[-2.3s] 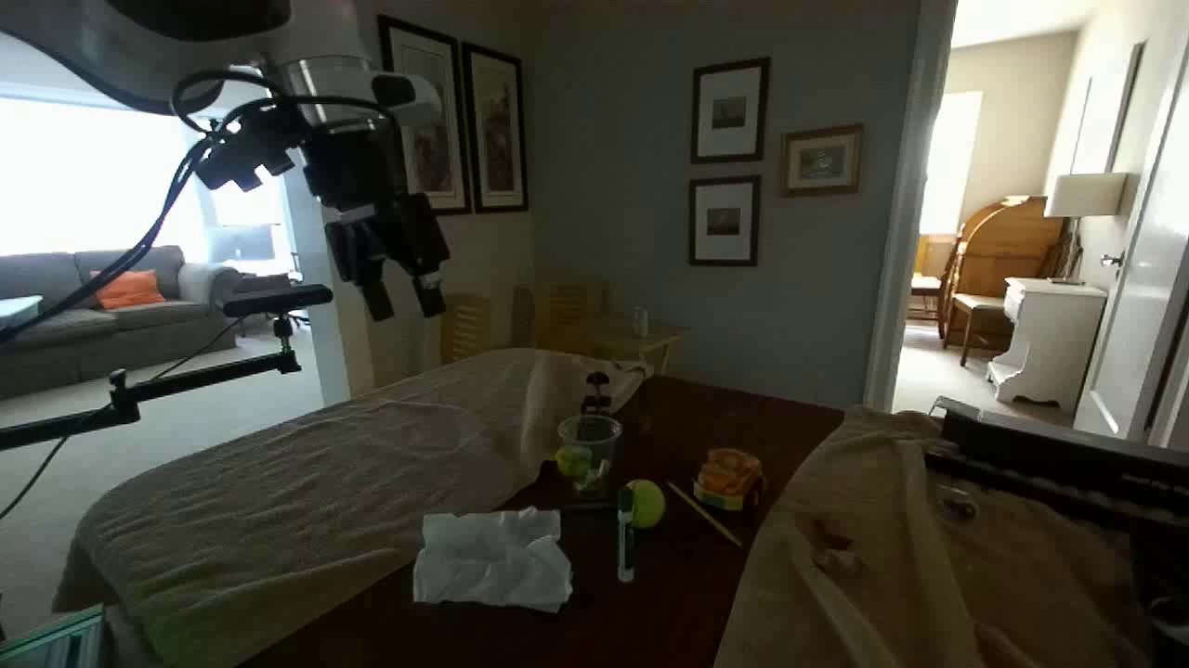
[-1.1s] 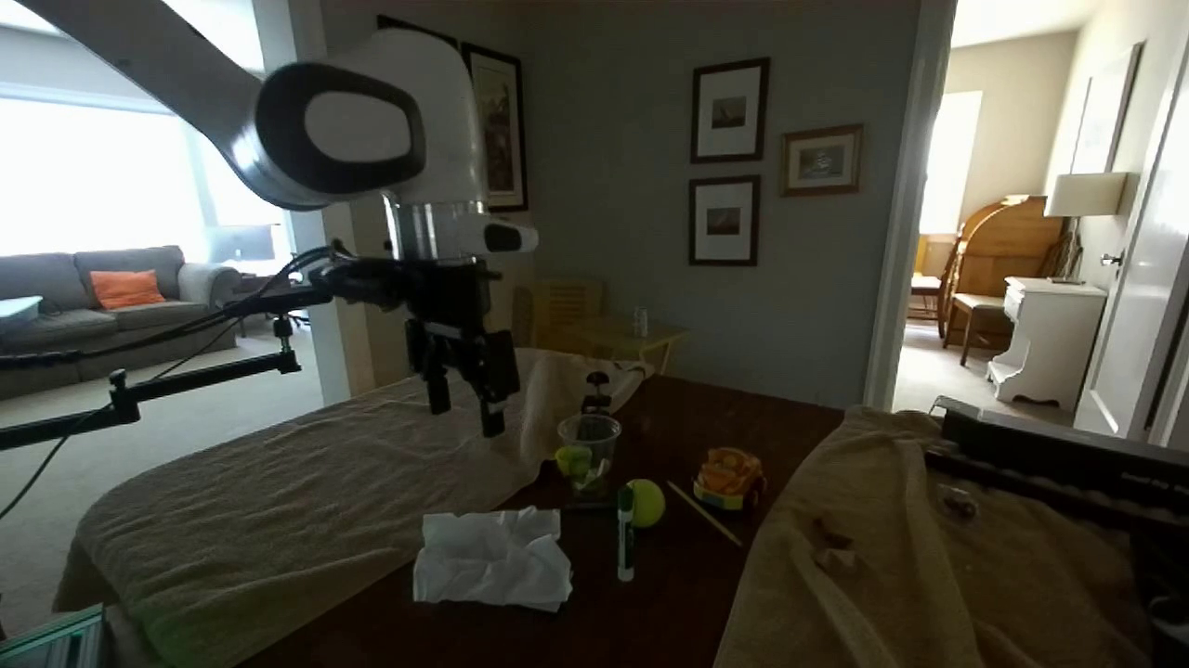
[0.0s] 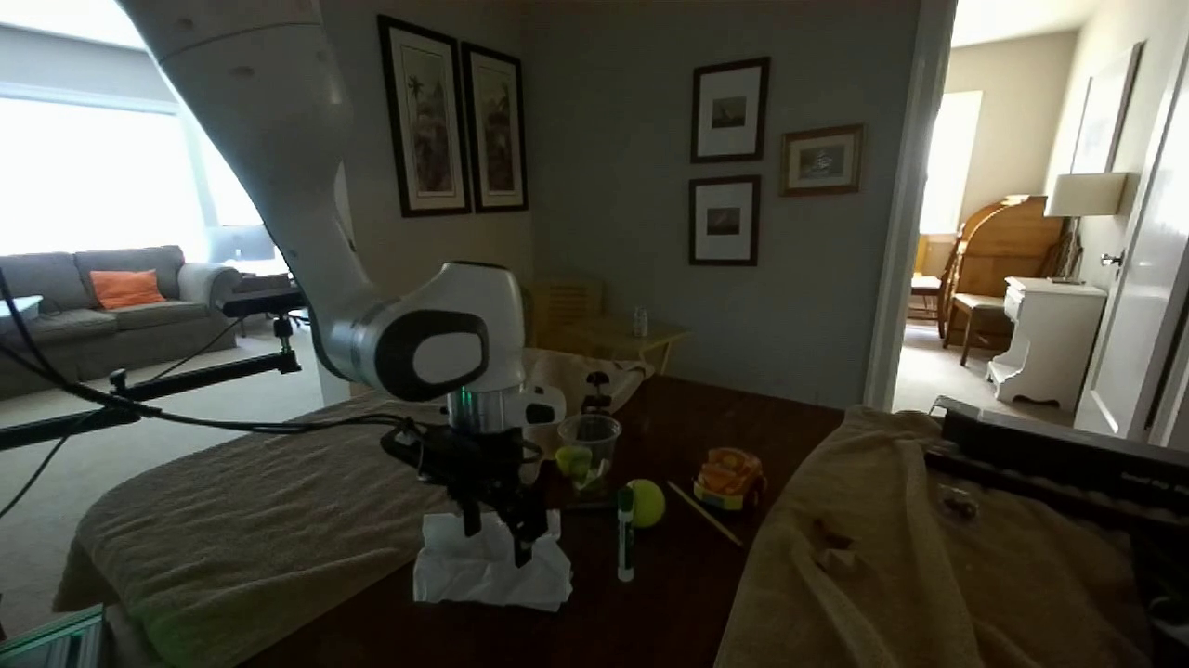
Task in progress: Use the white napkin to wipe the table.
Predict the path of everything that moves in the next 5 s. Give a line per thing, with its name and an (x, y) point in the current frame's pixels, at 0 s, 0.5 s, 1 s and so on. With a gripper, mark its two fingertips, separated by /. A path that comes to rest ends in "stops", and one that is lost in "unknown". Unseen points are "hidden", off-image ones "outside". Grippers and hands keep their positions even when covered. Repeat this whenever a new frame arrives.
white napkin: (492, 559) (482, 565) (472, 571) (465, 579) (505, 608) (544, 637) (582, 661) (611, 651) (640, 640) (641, 638) (608, 645)
gripper: (522, 561)/(475, 534) (524, 568)/(489, 548) (495, 560)/(485, 555) (467, 570)/(466, 569) (516, 590)/(515, 588) (539, 649)/(538, 646) outside (655, 637)/(653, 635) (668, 625)/(667, 623) (643, 642)/(641, 641) (603, 650)/(601, 648)

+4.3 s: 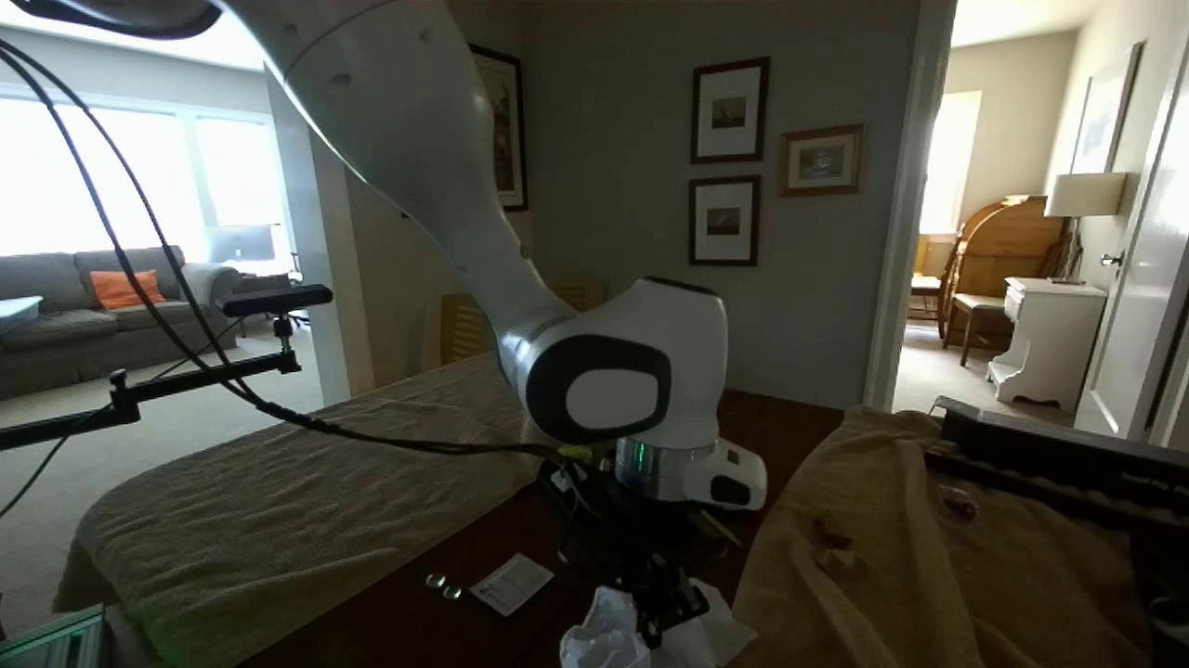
white napkin: (656, 635) (623, 642) (591, 649) (627, 657) (636, 640) (619, 631) (630, 643) (642, 655) (645, 655) (620, 635) (582, 640)
gripper: (651, 646)/(649, 644) (628, 642)/(627, 640) outside outside (634, 653)/(633, 652) (597, 652)/(595, 651) outside outside outside (639, 639)/(638, 638) (573, 656)/(572, 654)

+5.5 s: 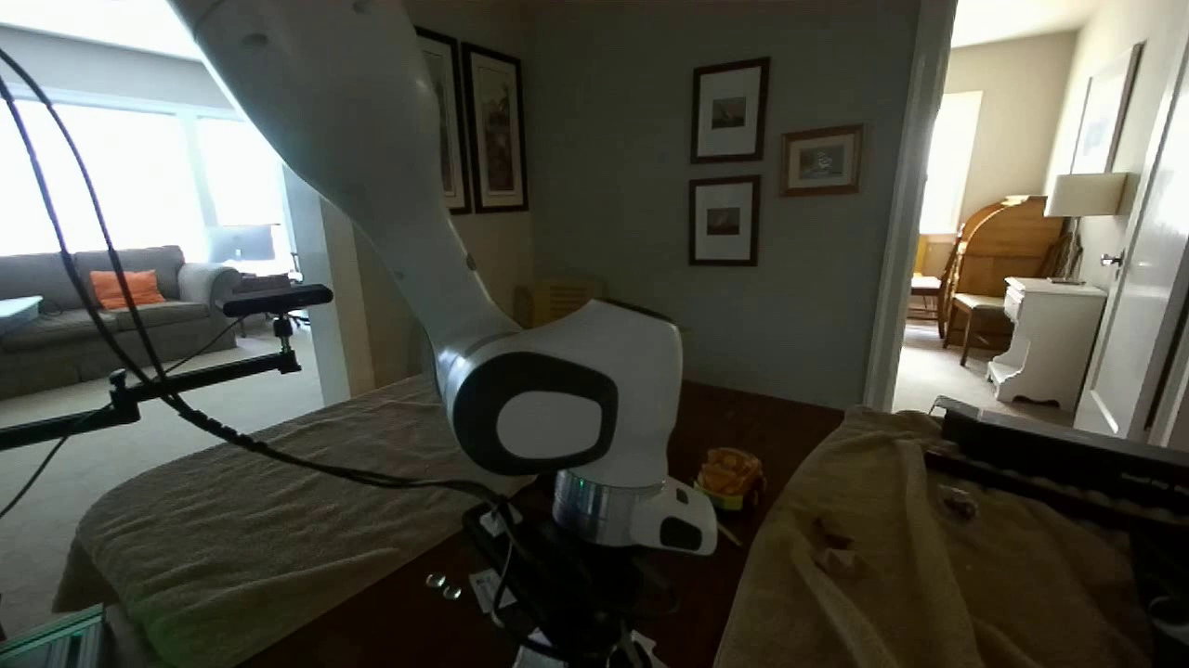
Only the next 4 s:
white napkin: (585, 662) (632, 657) (652, 636) (671, 618) (691, 602) (712, 590) stops
gripper: outside outside (662, 659)/(660, 657) (669, 632)/(667, 631) (695, 601)/(692, 599) (731, 538)/(693, 521) (703, 442)/(640, 420) (565, 433)/(516, 406) (494, 455)/(457, 425)

